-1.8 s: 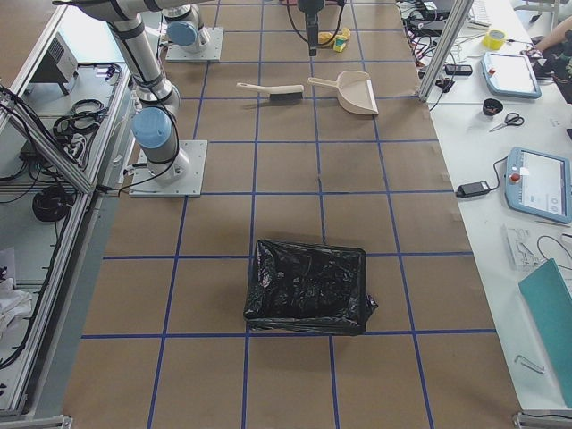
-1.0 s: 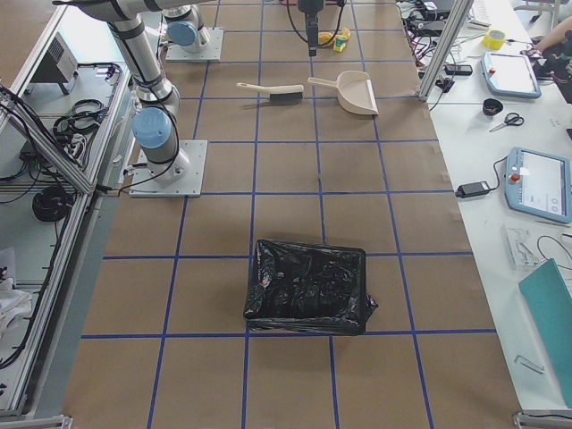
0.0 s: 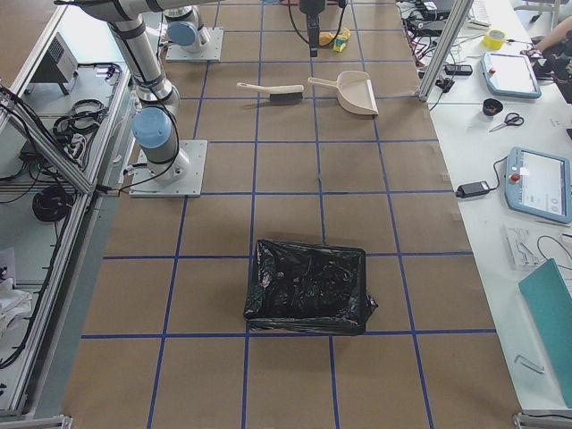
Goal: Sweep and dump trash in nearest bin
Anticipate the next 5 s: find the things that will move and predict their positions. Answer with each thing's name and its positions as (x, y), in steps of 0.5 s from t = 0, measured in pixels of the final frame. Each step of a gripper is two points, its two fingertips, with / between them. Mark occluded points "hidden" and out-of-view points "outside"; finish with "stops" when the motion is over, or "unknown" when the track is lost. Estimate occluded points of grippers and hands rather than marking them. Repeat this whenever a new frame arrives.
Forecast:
robot's left gripper: outside outside outside outside/(311, 5) (322, 5)/(322, 16) (331, 14)/(333, 23) (338, 27)/(339, 38) (340, 45)/(341, 57) (337, 60)/(337, 71) (327, 72)/(328, 83) (317, 79)/(317, 90)
robot's right gripper: (313, 41)/(314, 58) (311, 42)/(312, 59) (287, 51)/(289, 68) (267, 61)/(268, 77) (256, 78)/(257, 93) (253, 82)/(255, 96) (253, 86)/(254, 96) (253, 89)/(253, 94) stops

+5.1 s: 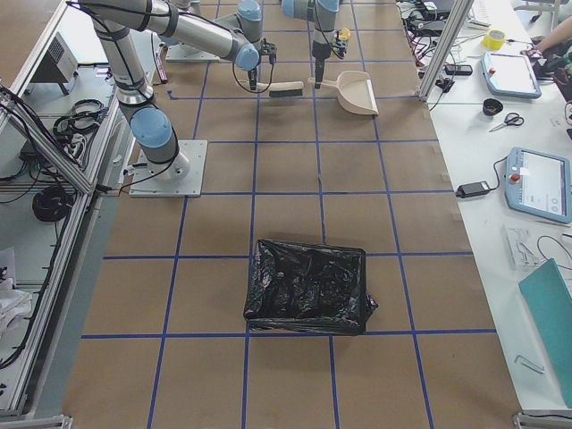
cream hand brush with black bristles: (278, 88) (278, 88) (278, 88) (278, 89) (278, 89) (283, 85) (287, 81) (295, 77) (313, 72) (315, 67) (313, 63)
beige dustpan: (353, 91) (354, 84) (355, 78) (356, 67) (358, 41) (347, 29) (336, 16) (328, 6) (328, 2) (327, 6) (329, 11)
robot's left gripper: (316, 79)/(316, 90) (316, 84)/(316, 89) (317, 80)/(317, 84) (320, 57)/(319, 62) (321, 27)/(319, 31) (318, 0)/(314, 3) outside outside outside outside outside
robot's right gripper: (253, 87)/(253, 91) (253, 86)/(253, 91) (253, 86)/(253, 91) (252, 86)/(252, 90) (253, 83)/(252, 87) (254, 78)/(251, 82) (258, 74)/(255, 78) (276, 66)/(273, 69) (294, 60)/(291, 63) (297, 53)/(294, 56) (294, 51)/(291, 54)

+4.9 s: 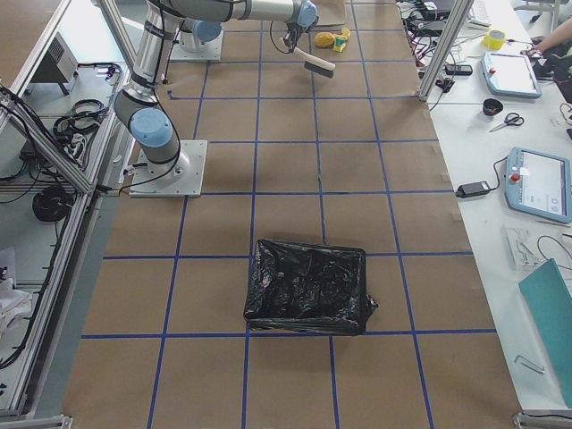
cream hand brush with black bristles: (313, 63) (312, 63) (314, 55) (315, 47) (316, 38) (317, 29) (317, 27) (319, 32) (321, 38) (314, 51) (299, 68)
beige dustpan: (328, 11) (331, 14) (333, 17) (334, 18) (334, 18) (334, 18) (334, 22) (333, 23) (333, 23) (332, 18) (332, 10)
orange-yellow potato-shaped lump: (324, 39) (324, 39) (324, 39) (325, 36) (325, 28) (326, 21) hidden hidden (321, 27) (320, 21) (320, 12)
yellow and green sponge: (340, 43) (340, 43) (340, 43) (339, 39) (337, 31) (335, 24) (336, 22) (336, 24) (335, 27) (335, 20) (335, 10)
small golden bread piece: (345, 33) (345, 33) (345, 33) (344, 30) (343, 24) (342, 18) (342, 20) (341, 22) (341, 23) (341, 16) (341, 5)
robot's right gripper: (294, 51)/(291, 54) (292, 51)/(290, 54) (292, 45)/(290, 48) (294, 40)/(292, 44) (298, 36)/(296, 40) (295, 28)/(295, 32) (291, 26)/(292, 31) (294, 25)/(295, 30) (296, 30)/(296, 34) (295, 48)/(294, 51) (271, 65)/(271, 68)

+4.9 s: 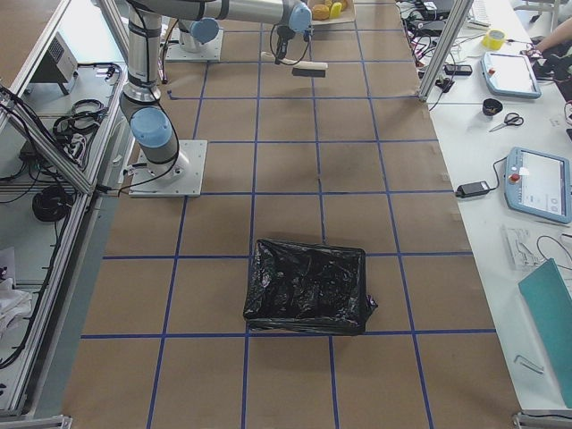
cream hand brush with black bristles: (302, 66) (284, 78) (277, 84) (278, 86) stops
robot's right gripper: (276, 62)/(276, 66) (253, 75)/(253, 79) (250, 82)/(250, 86) (251, 83)/(250, 88) (252, 84)/(252, 88) (255, 84)/(254, 92) (262, 76)/(261, 88) (277, 41)/(277, 56) (293, 22)/(292, 38) (303, 38)/(305, 55) (295, 52)/(296, 69)

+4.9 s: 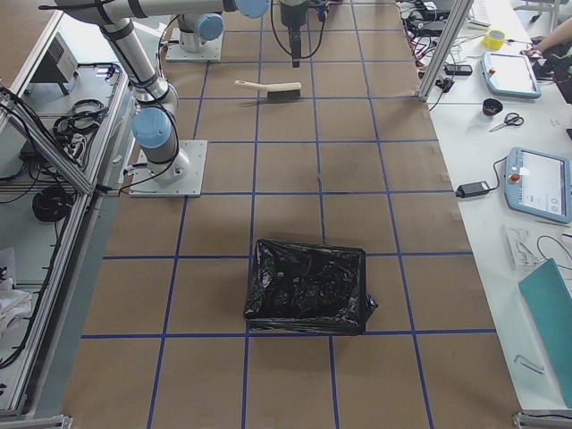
beige dustpan: hidden hidden (354, 1) (361, 6) (367, 15) (367, 26) (363, 39) (361, 53) (359, 67) (358, 80) (356, 86)
robot's left gripper: outside outside outside outside outside (332, 10)/(330, 14) (328, 23)/(327, 27) (325, 41)/(325, 45) (328, 60)/(327, 64) (324, 69)/(324, 74) (321, 73)/(321, 77)
robot's right gripper: (294, 51)/(296, 68) (301, 56)/(301, 73) (301, 58)/(300, 76) (301, 58)/(300, 76) (303, 57)/(302, 75) (304, 63)/(303, 81) (304, 64)/(303, 82) stops

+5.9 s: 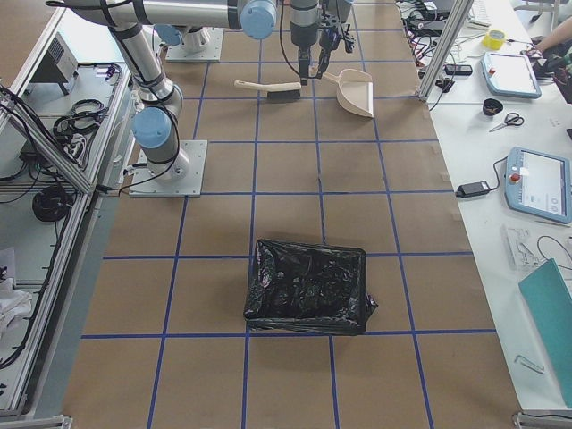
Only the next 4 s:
robot's left gripper: (317, 76)/(317, 80) (319, 77)/(319, 81) (318, 79)/(318, 84) (320, 70)/(320, 81) (327, 55)/(326, 69) (332, 31)/(332, 46) (330, 6)/(332, 20) outside/(328, 1) outside
robot's right gripper: (305, 68)/(304, 86) (305, 68)/(304, 86) (305, 68)/(304, 86) (305, 68)/(304, 85) (305, 67)/(304, 85) (305, 68)/(304, 86) (306, 66)/(305, 83) (311, 58)/(310, 76) (311, 55)/(310, 73)

